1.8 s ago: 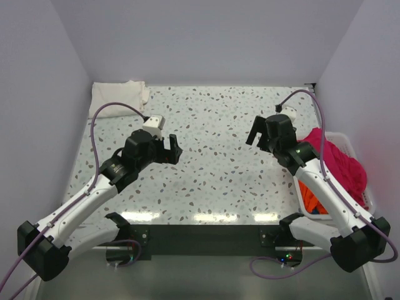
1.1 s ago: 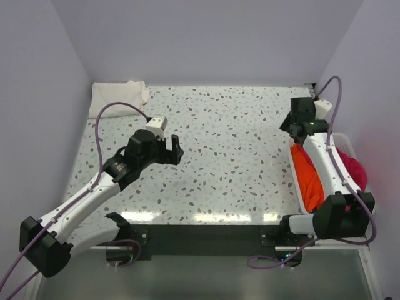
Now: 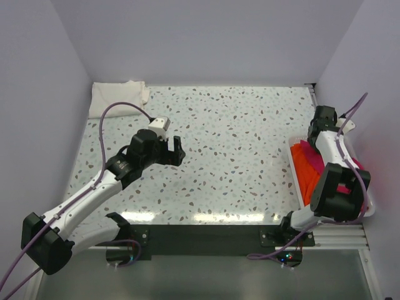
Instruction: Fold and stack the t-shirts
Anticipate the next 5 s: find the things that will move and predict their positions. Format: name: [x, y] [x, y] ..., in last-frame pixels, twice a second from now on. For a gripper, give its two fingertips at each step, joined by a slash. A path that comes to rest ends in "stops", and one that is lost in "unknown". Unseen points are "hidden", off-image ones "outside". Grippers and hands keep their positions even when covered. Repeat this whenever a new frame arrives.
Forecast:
crimson t-shirt: [334, 165] [337, 160] [334, 139] [262, 114] [194, 128] [192, 152] [193, 154] [193, 154] [198, 153] stops
robot's left gripper: [164, 150]/[184, 154] [165, 149]/[185, 154] [165, 147]/[185, 152] [164, 136]/[185, 140] [158, 135]/[179, 135] [162, 156]/[175, 154] [167, 164]/[178, 163] [168, 165]/[175, 164] [168, 144]/[168, 144] [204, 175]/[214, 180] [206, 186]/[214, 191]
robot's right gripper: [318, 146]/[321, 150] [327, 141]/[327, 141] [335, 108]/[335, 108] [283, 48]/[283, 48] [221, 78]/[225, 79] [225, 143]/[239, 145] [219, 162]/[229, 163] [221, 160]/[221, 160] [240, 148]/[240, 148] stops

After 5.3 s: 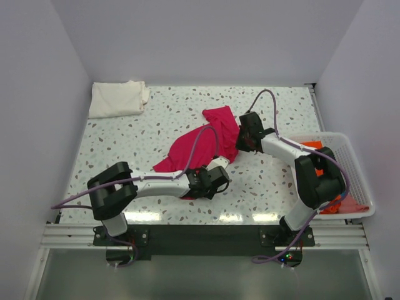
crimson t-shirt: [199, 152] [199, 152] [209, 145] [204, 134] stops
robot's left gripper: [202, 185]/[210, 190] [201, 179]/[201, 179] [184, 144]/[184, 144] [139, 114]/[139, 114] [143, 111]/[155, 106] [185, 144]/[196, 144] [188, 147]/[201, 148] [200, 150]/[211, 153] [202, 151]/[208, 153] [200, 152]/[200, 152] [184, 136]/[187, 137]
robot's right gripper: [238, 147]/[238, 147] [239, 148]/[239, 148] [256, 132]/[256, 132] [262, 106]/[262, 106] [258, 120]/[270, 124] [241, 143]/[252, 147] [242, 149]/[252, 153] [241, 150]/[251, 154] [238, 150]/[247, 154] [241, 150]/[241, 150] [252, 140]/[252, 140]

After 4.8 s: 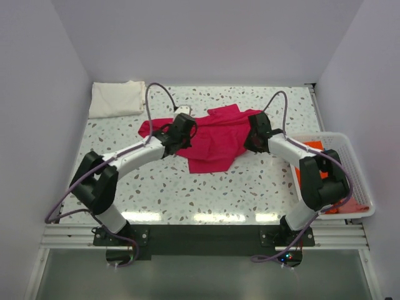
crimson t-shirt: [204, 137] [206, 137] [206, 137] [207, 137] [214, 137] [217, 137] [217, 137] [217, 137] [217, 137] [216, 136] [211, 133]
robot's left gripper: [185, 141]/[185, 141] [202, 147]/[208, 149] [204, 154]/[209, 155] [200, 153]/[200, 153] [148, 129]/[148, 129] [148, 136]/[148, 136] [149, 138]/[149, 138] [149, 140]/[149, 140] [150, 139]/[150, 139] [150, 139]/[150, 139] [143, 133]/[143, 133]
robot's right gripper: [247, 147]/[247, 147] [251, 141]/[251, 141] [250, 143]/[250, 143] [252, 143]/[252, 143] [271, 129]/[271, 129] [254, 137]/[266, 141] [232, 163]/[242, 163] [226, 174]/[235, 174] [230, 174]/[233, 174] [243, 166]/[243, 166] [267, 131]/[267, 131]

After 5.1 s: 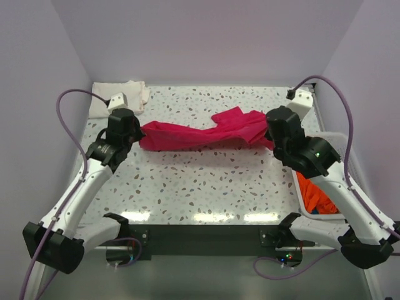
crimson t-shirt: [209, 132] [211, 134] [211, 137] [191, 69] [200, 75] [202, 110] [200, 128] [200, 125] stops
robot's left gripper: [139, 128]/[139, 128] [113, 97]/[113, 97] [137, 69]/[137, 69] [128, 12]/[128, 12] [132, 63]/[132, 63] [135, 145]/[135, 145] [132, 156]/[132, 156] [135, 140]/[135, 140] [138, 136]/[138, 136] [137, 129]/[138, 128] [133, 131]/[140, 126]
robot's right gripper: [275, 122]/[275, 122] [314, 89]/[314, 89] [275, 47]/[275, 47] [263, 22]/[263, 22] [269, 67]/[269, 67] [266, 157]/[266, 157] [264, 163]/[264, 163] [258, 131]/[258, 131] [253, 122]/[253, 122] [251, 117]/[251, 117] [247, 110]/[252, 112]

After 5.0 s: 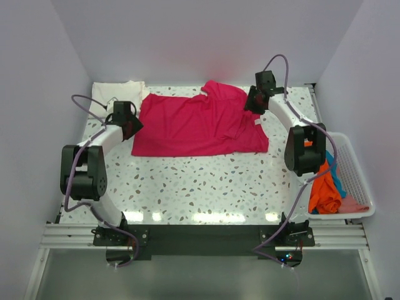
crimson t-shirt: [200, 124] [200, 124] [200, 124] [200, 124] [200, 126] [199, 133] [197, 146] stops
robot's left gripper: [133, 132]/[140, 126] [129, 157]/[137, 150] [131, 160]/[138, 153] [135, 153]/[137, 151] [132, 148]/[132, 148] [123, 155]/[123, 155] [117, 169]/[125, 160] [155, 156]/[166, 153] [190, 160]/[200, 162] [201, 166]/[211, 169] [206, 167]/[216, 170]
robot's right gripper: [246, 110]/[253, 112] [259, 136]/[269, 139] [259, 145]/[268, 148] [261, 147]/[269, 149] [268, 147]/[268, 147] [273, 153]/[273, 153] [267, 163]/[277, 167] [236, 165]/[246, 166] [232, 162]/[241, 163] [235, 162]/[235, 162] [235, 160]/[241, 161]

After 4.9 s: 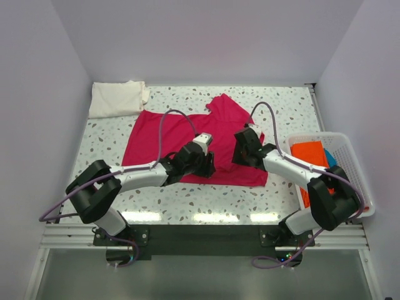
robot's left gripper: [205, 166]/[215, 170] [207, 167]/[216, 170] [204, 166]/[214, 169] [203, 165]/[212, 168] [201, 165]/[210, 168] [197, 162]/[208, 166] [163, 117]/[177, 113] [144, 110]/[153, 106] [142, 109]/[150, 106] [144, 111]/[150, 108] [146, 110]/[147, 110]
robot's right gripper: [234, 159]/[240, 160] [231, 165]/[237, 167] [227, 169]/[232, 170] [226, 164]/[226, 164] [222, 157]/[222, 157] [214, 147]/[221, 147] [223, 115]/[243, 119] [235, 100]/[253, 104] [235, 108]/[251, 111] [240, 109]/[256, 112] [242, 111]/[255, 114]

